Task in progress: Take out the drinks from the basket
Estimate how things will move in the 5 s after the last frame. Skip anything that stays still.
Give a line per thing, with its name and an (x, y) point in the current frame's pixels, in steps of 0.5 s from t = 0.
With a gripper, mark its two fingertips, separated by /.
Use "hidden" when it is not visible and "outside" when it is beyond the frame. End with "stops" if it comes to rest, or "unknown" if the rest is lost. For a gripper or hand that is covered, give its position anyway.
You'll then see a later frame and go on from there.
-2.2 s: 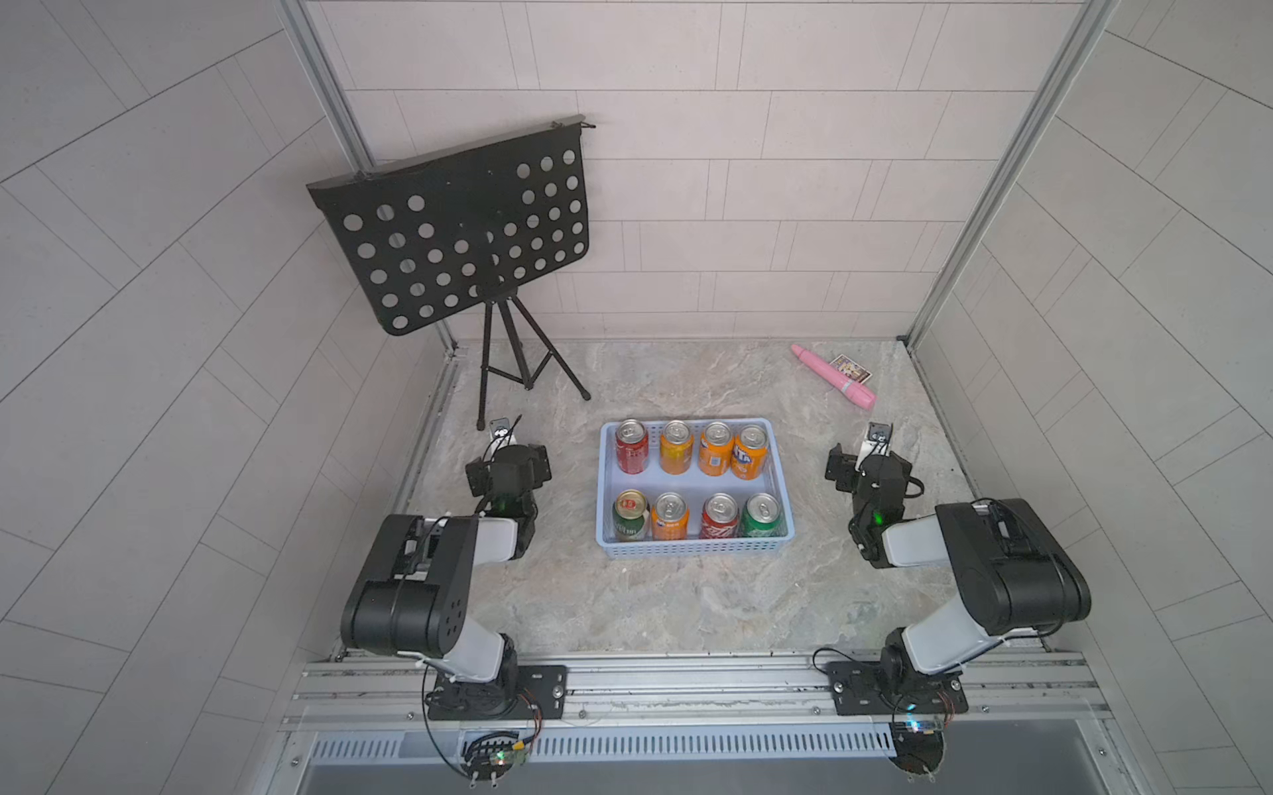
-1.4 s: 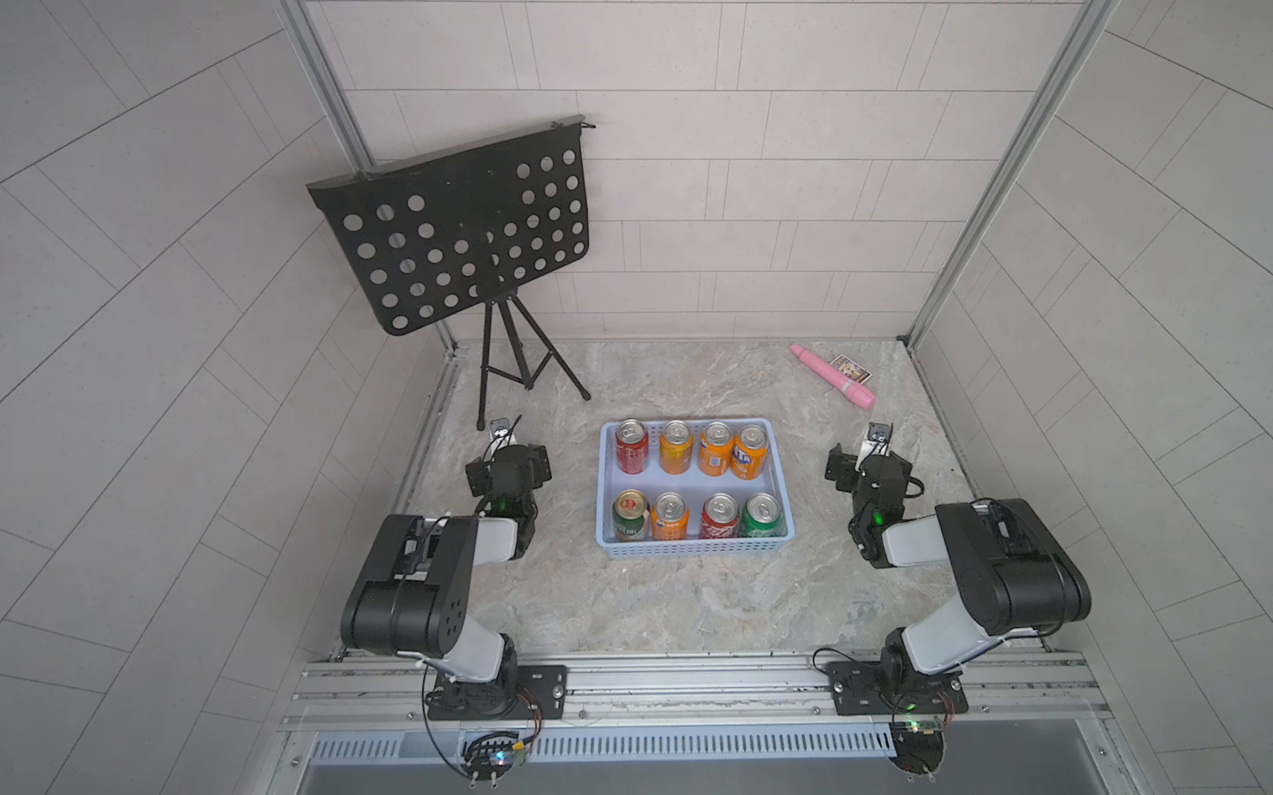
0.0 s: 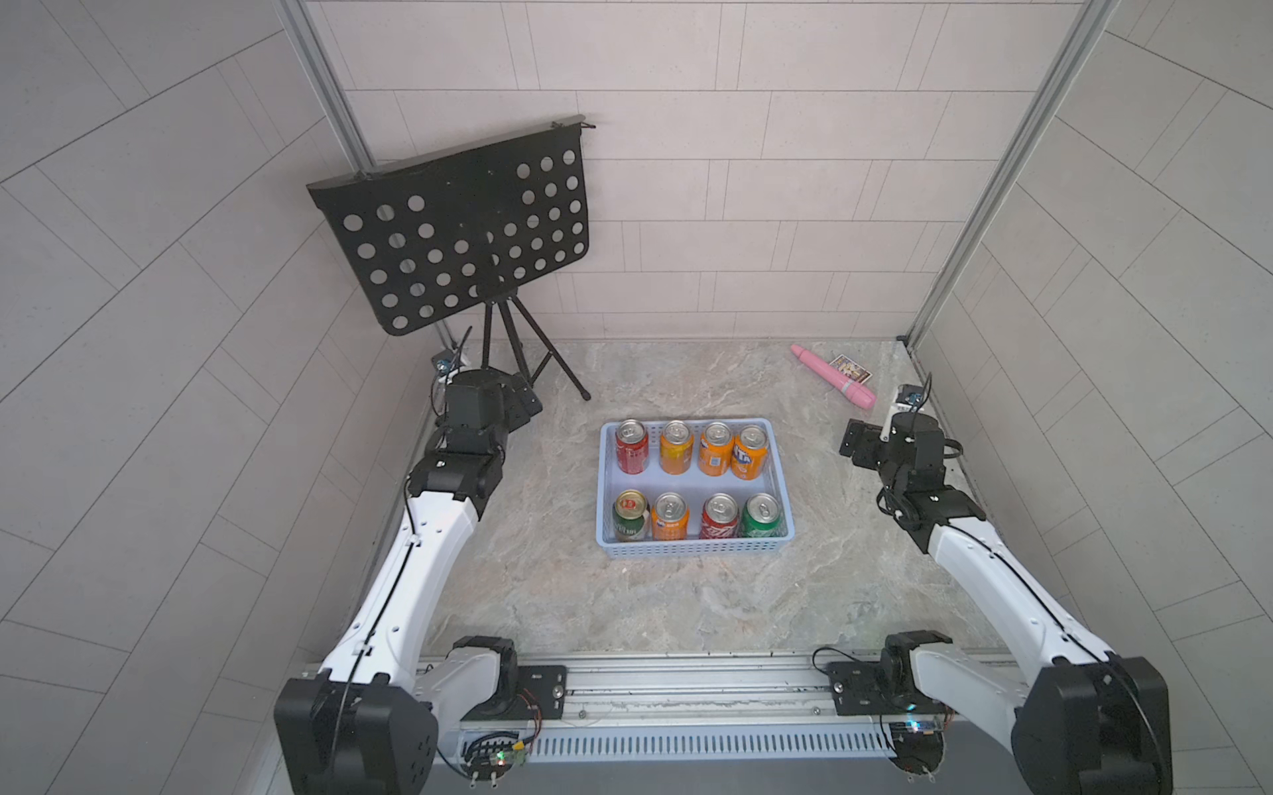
left gripper: (503, 399)/(537, 403) (552, 359)/(570, 390) (572, 367)/(586, 399) (585, 379)/(597, 409) (593, 386)/(605, 413) stops
right gripper: (841, 447)/(863, 425) (813, 462)/(819, 433) (790, 467)/(789, 436) (779, 485)/(773, 455) (765, 510)/(756, 481) (754, 526)/(745, 494) (750, 529)/(742, 498) (749, 531)/(741, 500) (751, 531)/(743, 501) (754, 530)/(746, 500) (764, 527)/(753, 495)

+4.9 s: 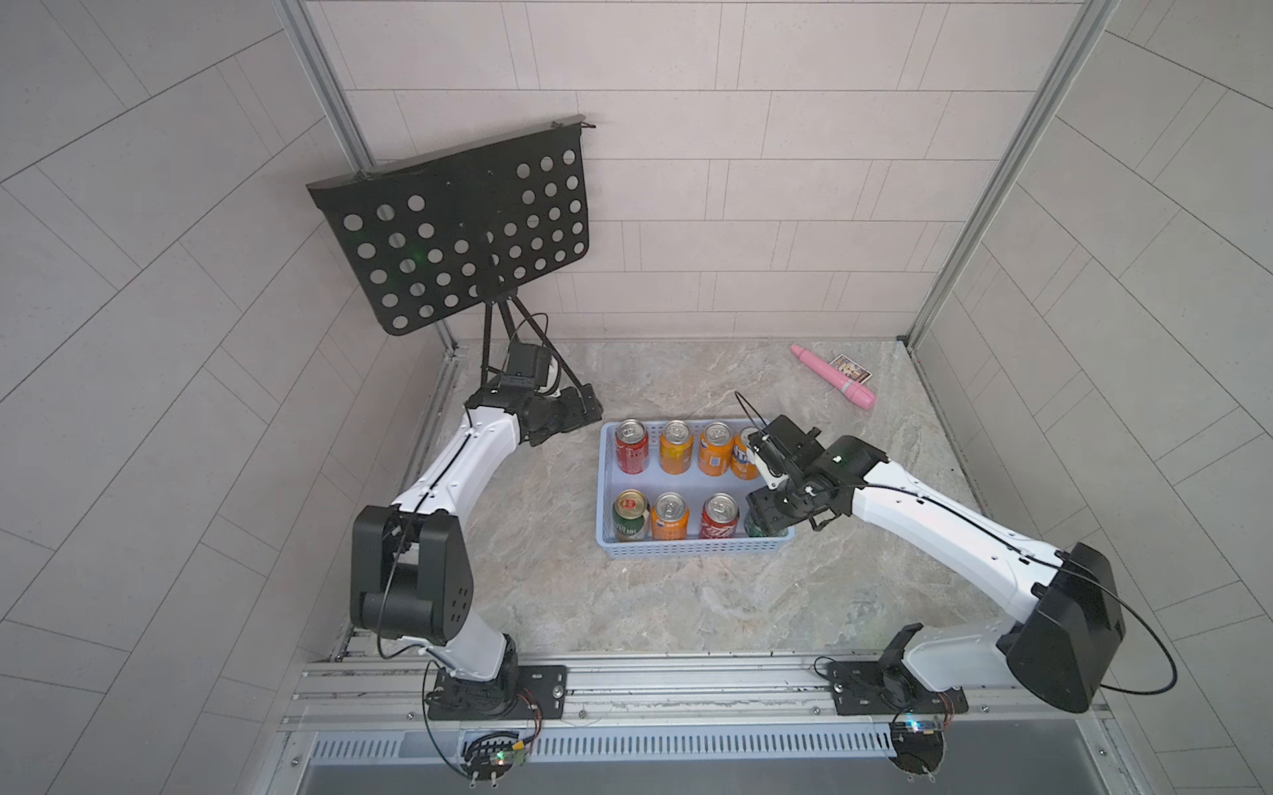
green soda can: (762, 517) (767, 510) (775, 494) (790, 477) (817, 481) (824, 499) (825, 509) (822, 492) (814, 467) (809, 457) (806, 454)
left gripper: (591, 388)/(601, 415) (591, 387)/(601, 415) (593, 385)/(603, 413) (598, 384)/(610, 413) (619, 385)/(636, 412) (635, 394)/(649, 418) stops
right gripper: (762, 529)/(752, 497) (769, 520)/(757, 488) (778, 504)/(766, 472) (792, 485)/(781, 453) (811, 487)/(801, 453) (818, 502)/(808, 469) (817, 508)/(809, 477) (812, 491)/(808, 459) (804, 460)/(803, 431) (798, 448)/(798, 420) (793, 444)/(792, 417)

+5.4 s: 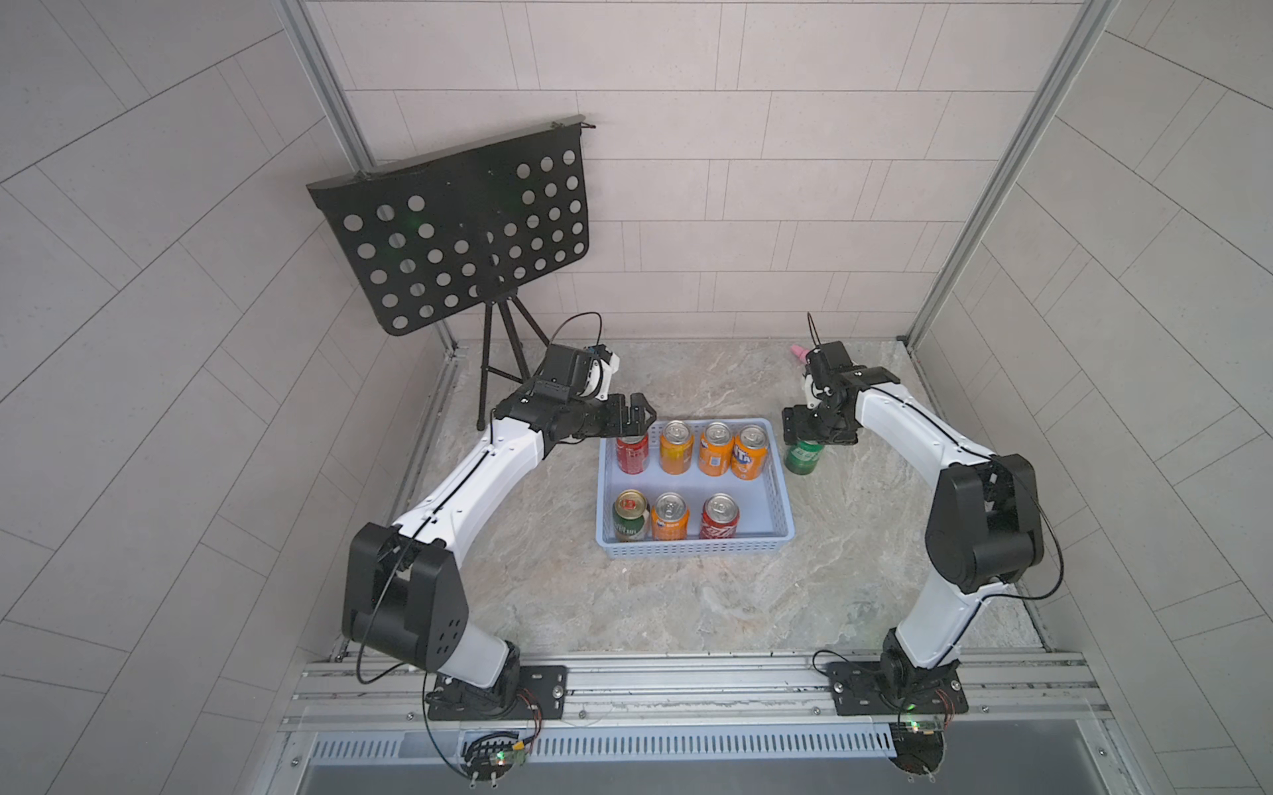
left gripper: (640, 396)/(656, 419) (639, 394)/(652, 417) (639, 394)/(650, 417) (630, 399)/(642, 423) (628, 399)/(637, 423) stops
right gripper: (790, 441)/(788, 413) (800, 429)/(800, 399) (794, 455)/(788, 425) (773, 472)/(761, 444) (752, 452)/(744, 421) (738, 447)/(728, 417) (744, 461)/(732, 431) (742, 459)/(730, 431) (742, 459)/(730, 431) (744, 459)/(732, 431) (750, 453)/(740, 424)

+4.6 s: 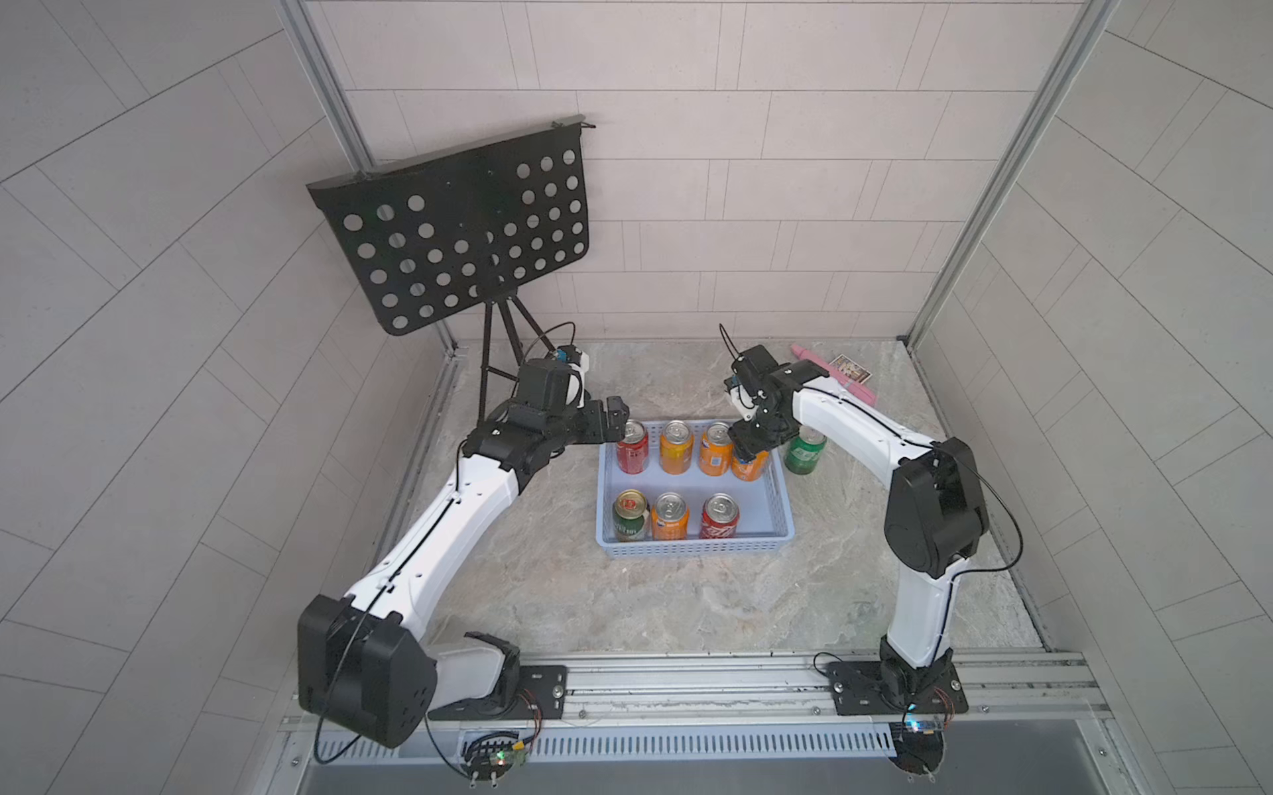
orange Fanta can: (750, 455) (756, 449) (767, 445) (780, 444) (801, 452) (818, 466) (823, 487) (816, 506) (815, 512) stops
left gripper: (619, 399)/(629, 421) (620, 396)/(632, 418) (632, 397)/(646, 417) (646, 399)/(664, 417) (660, 398)/(679, 416) (665, 400)/(684, 418) (656, 403)/(673, 420) (643, 403)/(657, 418) stops
right gripper: (744, 459)/(732, 431) (752, 451)/(741, 422) (765, 448)/(755, 418) (780, 448)/(770, 416) (800, 458)/(790, 424) (815, 472)/(805, 438) (818, 494)/(809, 460) (814, 513)/(806, 480) (812, 520)/(806, 487) stops

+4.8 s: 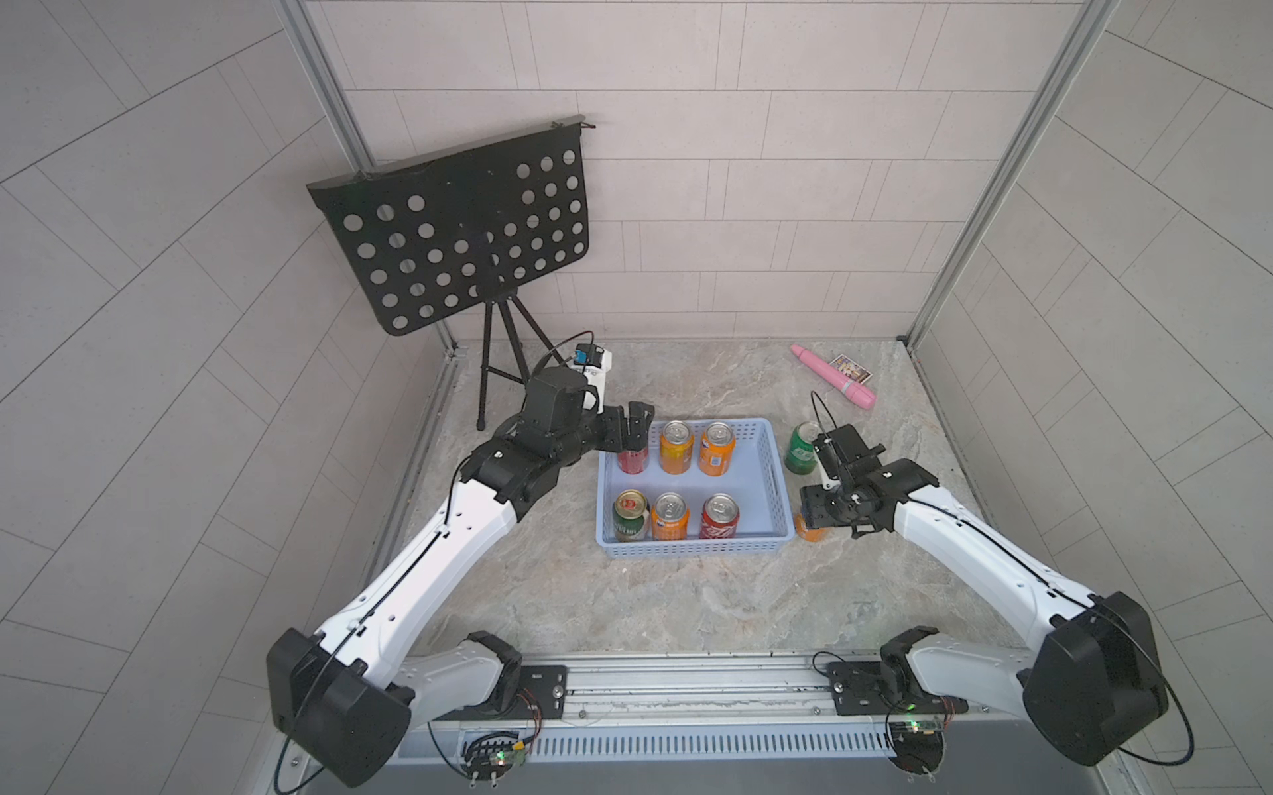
left gripper: (640, 403)/(654, 417) (640, 403)/(654, 417) (639, 405)/(652, 419) (633, 402)/(647, 417) (614, 387)/(627, 409) (603, 379)/(617, 404) (607, 385)/(627, 410) stops
right gripper: (808, 525)/(804, 491) (806, 526)/(802, 493) (802, 527)/(798, 491) (802, 511)/(798, 474) (796, 481)/(791, 446) (771, 455)/(763, 424) (743, 443)/(737, 412) (726, 443)/(722, 411) (713, 445)/(707, 415) (702, 449)/(696, 419) (702, 453)/(696, 425)

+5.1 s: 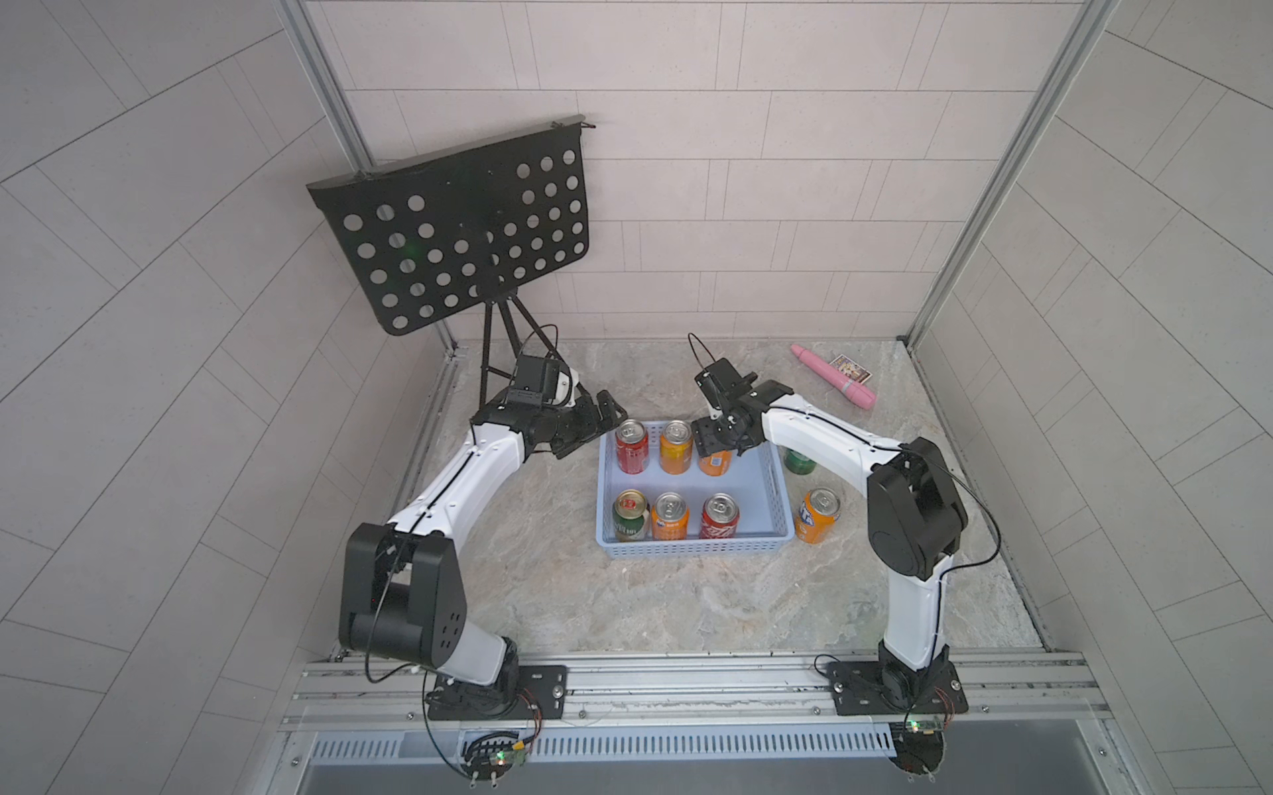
orange soda can: (714, 447) (714, 447) (723, 446) (730, 442) (730, 423) (738, 394) (742, 384) (742, 387) (740, 394) (738, 398) (736, 403)
left gripper: (605, 392)/(627, 417) (605, 392)/(627, 417) (606, 386)/(630, 411) (608, 380)/(635, 403) (615, 373)/(644, 394) (618, 373)/(646, 392) (615, 374)/(641, 391) (609, 374)/(634, 390) stops
right gripper: (702, 453)/(696, 425) (702, 453)/(696, 425) (709, 450)/(702, 421) (715, 443)/(707, 414) (718, 425)/(711, 395) (726, 396)/(722, 366) (726, 384)/(722, 355) (724, 387)/(720, 359) (722, 394)/(717, 366) (719, 400)/(714, 372) (716, 405)/(710, 378)

